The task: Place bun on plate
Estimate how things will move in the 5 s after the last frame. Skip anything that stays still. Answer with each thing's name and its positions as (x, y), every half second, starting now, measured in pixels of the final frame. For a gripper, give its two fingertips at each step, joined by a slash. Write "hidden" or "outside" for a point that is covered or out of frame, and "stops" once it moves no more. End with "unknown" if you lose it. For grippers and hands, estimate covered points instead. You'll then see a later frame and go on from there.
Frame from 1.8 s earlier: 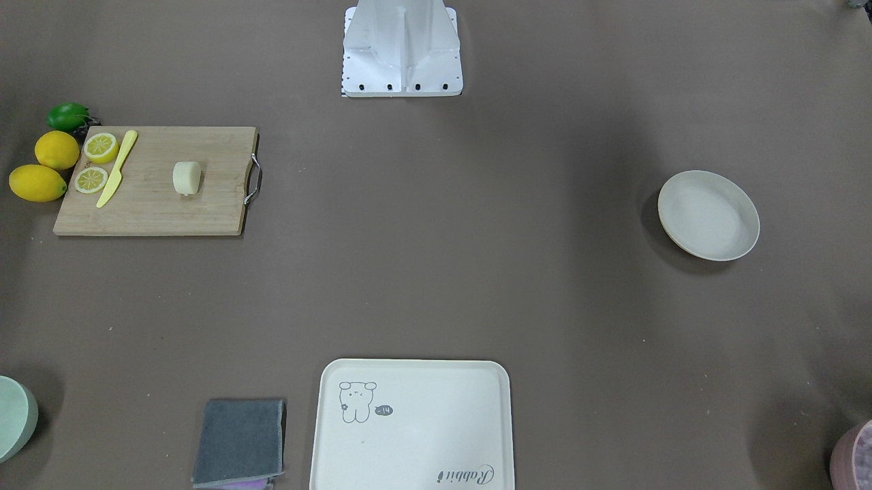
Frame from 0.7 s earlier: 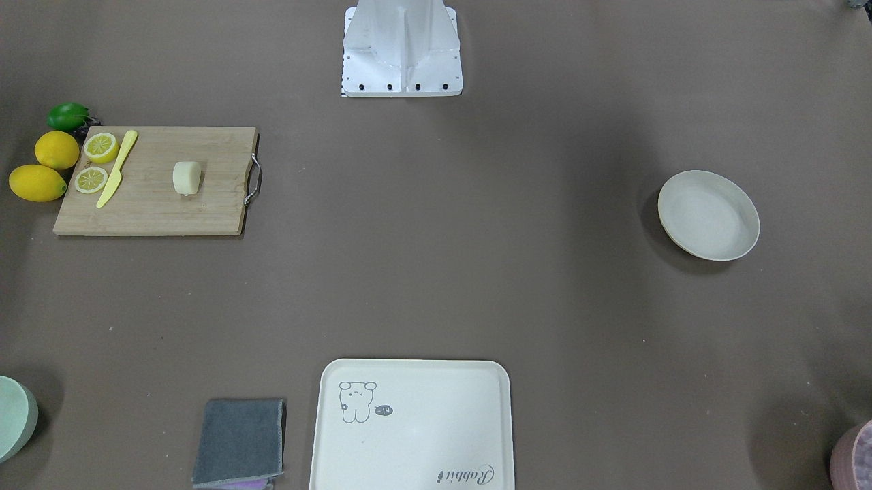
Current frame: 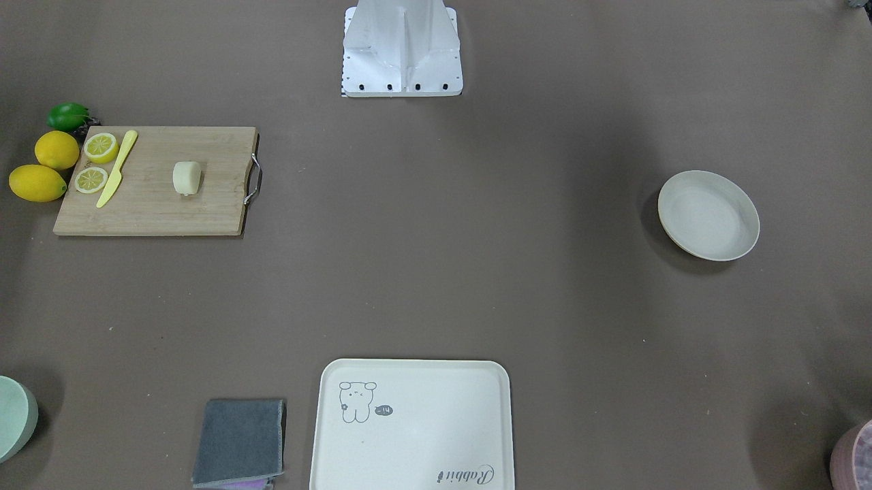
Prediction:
robot's left gripper: outside outside outside outside outside outside outside outside/(855, 208) (860, 224)/(812, 218) (823, 228)/(783, 225) (783, 227)/(746, 222)
robot's right gripper: outside outside outside outside outside outside outside outside (15, 202)/outside (91, 196)/(42, 198) (131, 196)/(82, 198)

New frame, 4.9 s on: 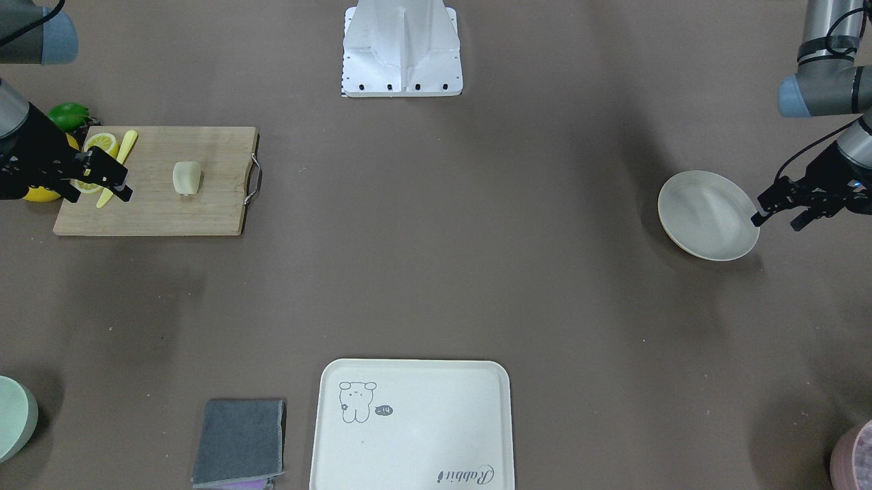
round white plate: (708, 215) (707, 217) (702, 221) (669, 235) (635, 249) (601, 263) (549, 269) (474, 255) (432, 220) stops
robot's left gripper: (791, 228)/(754, 223) (767, 223)/(740, 219) (751, 221)/(749, 221) (746, 218)/(745, 217) (737, 237)/(736, 237) (652, 258)/(651, 258) (591, 266)/(590, 266) (525, 243)/(524, 243) (481, 208)/(480, 208) (478, 202)/(472, 202) (500, 195)/(461, 195)
robot's right gripper: (124, 197)/(75, 198) (142, 194)/(93, 195) (149, 189)/(101, 192) (153, 186)/(105, 190) (166, 185)/(118, 188) (200, 185)/(152, 187) (206, 176)/(159, 178) (202, 170)/(155, 172) (204, 170)/(157, 172) (199, 174)/(169, 175) (190, 174)/(184, 175)

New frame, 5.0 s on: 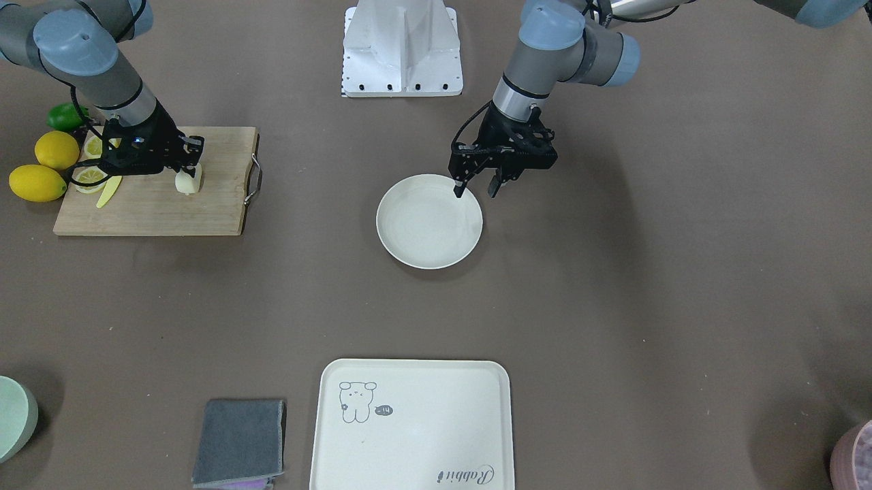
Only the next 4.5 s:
pale bun: (188, 178) (243, 182) (315, 187) (372, 191) (390, 198) (414, 207) (424, 211) stops
robot's left gripper: (501, 196)/(462, 196) (562, 216)/(519, 216) (675, 229)/(625, 224) (736, 240)/(686, 238) (763, 228)/(715, 229) (770, 225)/(723, 226) (791, 219)/(742, 216) (855, 203)/(802, 197) outside outside
robot's right gripper: (190, 174)/(185, 175) (231, 181)/(225, 181) (318, 177)/(314, 177) (386, 192)/(382, 192) (418, 206)/(412, 207) (436, 207)/(402, 209) (435, 209)/(385, 211) (315, 216)/(257, 215) (44, 226)/outside outside

